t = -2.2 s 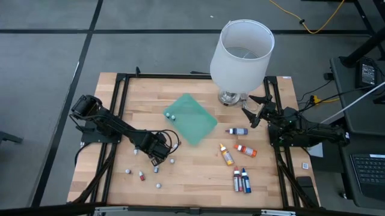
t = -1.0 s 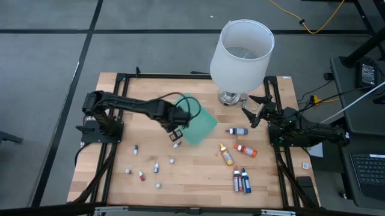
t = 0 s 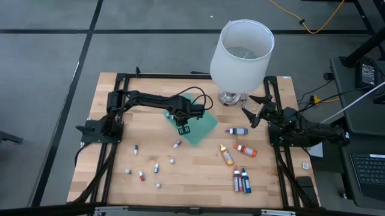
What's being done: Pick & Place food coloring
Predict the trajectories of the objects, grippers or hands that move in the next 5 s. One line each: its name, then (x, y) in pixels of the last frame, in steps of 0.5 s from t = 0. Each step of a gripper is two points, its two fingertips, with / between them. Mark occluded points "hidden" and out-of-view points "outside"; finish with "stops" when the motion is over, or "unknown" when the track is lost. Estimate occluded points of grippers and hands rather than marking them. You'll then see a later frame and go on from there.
robot's left gripper: (181, 119)/(181, 121) (178, 120)/(178, 123) (177, 119)/(178, 124) (176, 116)/(178, 124) (172, 115)/(175, 123) (159, 133)/(165, 140) (143, 148)/(150, 158) (130, 160)/(139, 169) (125, 167)/(133, 175) (124, 168)/(132, 176) (127, 171)/(131, 176)

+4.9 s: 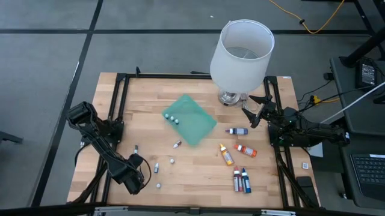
robot's left gripper: (126, 171)/(131, 176) (129, 172)/(130, 174) (134, 159)/(136, 161) (152, 133)/(154, 135) (176, 118)/(177, 121) (185, 122)/(186, 124) (182, 123)/(183, 126) (181, 124)/(182, 127) (180, 123)/(182, 127) (182, 116)/(186, 123) (179, 123)/(186, 134)

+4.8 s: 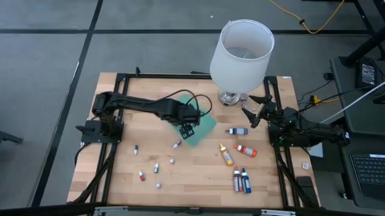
robot's left gripper: (181, 116)/(187, 127) (174, 136)/(180, 147) (172, 147)/(178, 159) (172, 154)/(177, 165) (170, 155)/(175, 166) (172, 156)/(175, 164) (173, 159)/(174, 163) (173, 155)/(174, 158) (166, 135)/(167, 138) (176, 125)/(177, 128) (185, 126)/(186, 128)

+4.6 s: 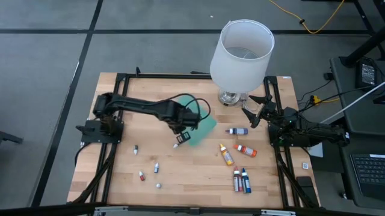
robot's left gripper: (178, 125)/(179, 127) (185, 126)/(186, 128) (186, 129)/(187, 131) (186, 129)/(188, 132) (186, 124)/(190, 130) (181, 122)/(188, 133) (167, 139)/(175, 151) (159, 160)/(167, 172) (159, 175)/(167, 187) (157, 178)/(164, 190) (157, 181)/(163, 192)

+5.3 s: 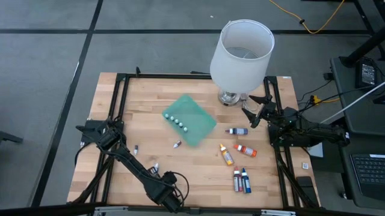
robot's left gripper: (158, 183)/(161, 190) (161, 183)/(162, 186) (165, 163)/(167, 165) (170, 140)/(171, 142) (179, 127)/(179, 130) (189, 127)/(188, 130) (192, 133)/(192, 135) (190, 135)/(189, 137) (189, 133)/(189, 138) (189, 126)/(188, 135) (194, 118)/(197, 129)

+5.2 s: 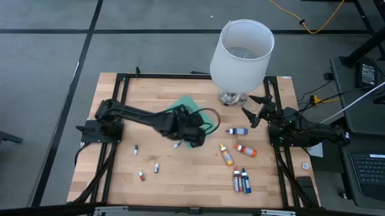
small purple food coloring bottle: (177, 144) (177, 144) (177, 144) (177, 144) (177, 144) (177, 144) (177, 144) (178, 148) (182, 158) hidden hidden
robot's left gripper: (192, 116)/(198, 127) (177, 140)/(183, 150) (162, 152)/(167, 161) (166, 151)/(171, 159) (171, 145)/(178, 151) (175, 142)/(182, 148) (175, 142)/(181, 148) (177, 145)/(180, 148) (183, 156)/(184, 159) (175, 152)/(175, 154) (167, 133)/(168, 135)

